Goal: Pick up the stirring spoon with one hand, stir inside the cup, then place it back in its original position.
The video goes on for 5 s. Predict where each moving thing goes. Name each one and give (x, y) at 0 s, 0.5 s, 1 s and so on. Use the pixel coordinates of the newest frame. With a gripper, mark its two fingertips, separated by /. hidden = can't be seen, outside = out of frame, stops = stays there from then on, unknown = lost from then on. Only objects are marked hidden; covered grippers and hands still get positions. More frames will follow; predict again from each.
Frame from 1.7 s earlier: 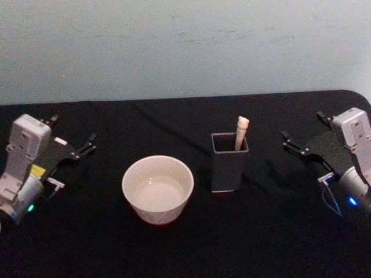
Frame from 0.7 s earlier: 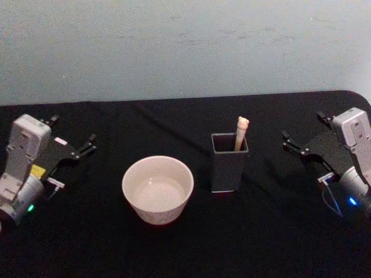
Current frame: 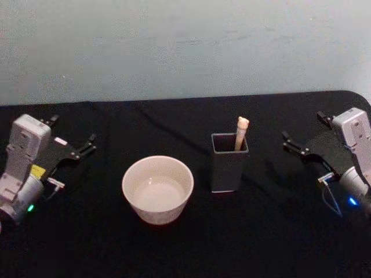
metal spoon with cream handle: (237, 151) (237, 151) (237, 151) (237, 151) (237, 151) (237, 151) (236, 151) (234, 133) (232, 111) (212, 107) (171, 132)
robot's right gripper: (287, 134)/(320, 116) (278, 134)/(310, 116) (253, 146)/(279, 126) (231, 138)/(255, 119) (225, 137)/(250, 118) (228, 134)/(247, 120) (235, 130)/(242, 124) (236, 124)/(241, 120) (242, 93)/(248, 88) (221, 76)/(227, 71) (168, 113)/(173, 106)

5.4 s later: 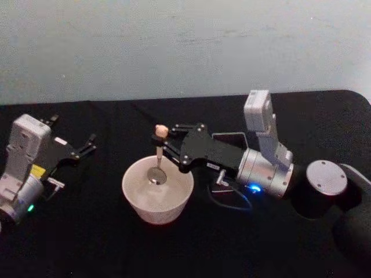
metal spoon with cream handle: (159, 156) (161, 166) (163, 177) (163, 188) (164, 177) (165, 167) (174, 177) (160, 178) (163, 160) (176, 159) (166, 182)
robot's right gripper: (156, 137)/(160, 131) (154, 149)/(158, 143) (173, 152)/(177, 145) (162, 172)/(166, 165) (147, 158)/(151, 151) (161, 148)/(165, 142) (172, 158)/(176, 151) (153, 164)/(157, 157) (160, 142)/(164, 136) (175, 140)/(179, 134) (164, 164)/(168, 157)

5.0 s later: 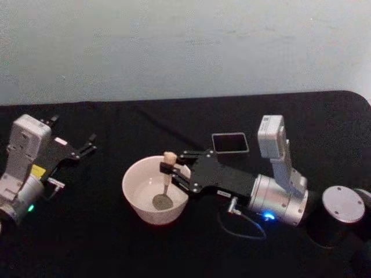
metal spoon with cream handle: (166, 182) (152, 170) (167, 158) (173, 164) (165, 178) (157, 166) (161, 161) (172, 145) (198, 117) (228, 109) (238, 124)
robot's right gripper: (164, 164)/(168, 157) (149, 152)/(153, 145) (166, 138)/(171, 132) (173, 143)/(178, 136) (161, 165)/(165, 158) (148, 148)/(153, 141) (162, 142)/(167, 135) (167, 133)/(172, 126) (196, 94)/(201, 87) (244, 85)/(249, 78) (251, 101)/(257, 95)

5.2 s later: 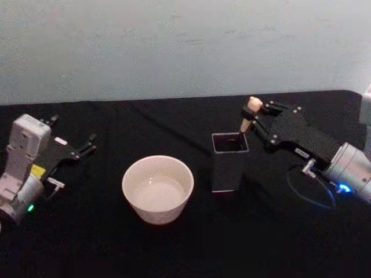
metal spoon with cream handle: (242, 130) (237, 145) (236, 147) (236, 150) stops
robot's right gripper: (246, 110)/(252, 104) (240, 123)/(245, 119) (239, 126)/(244, 122) (238, 130)/(243, 126) (235, 130)/(244, 124) (229, 134)/(250, 120) (233, 116)/(260, 98) (275, 107)/(309, 97) (269, 130)/(301, 119) stops

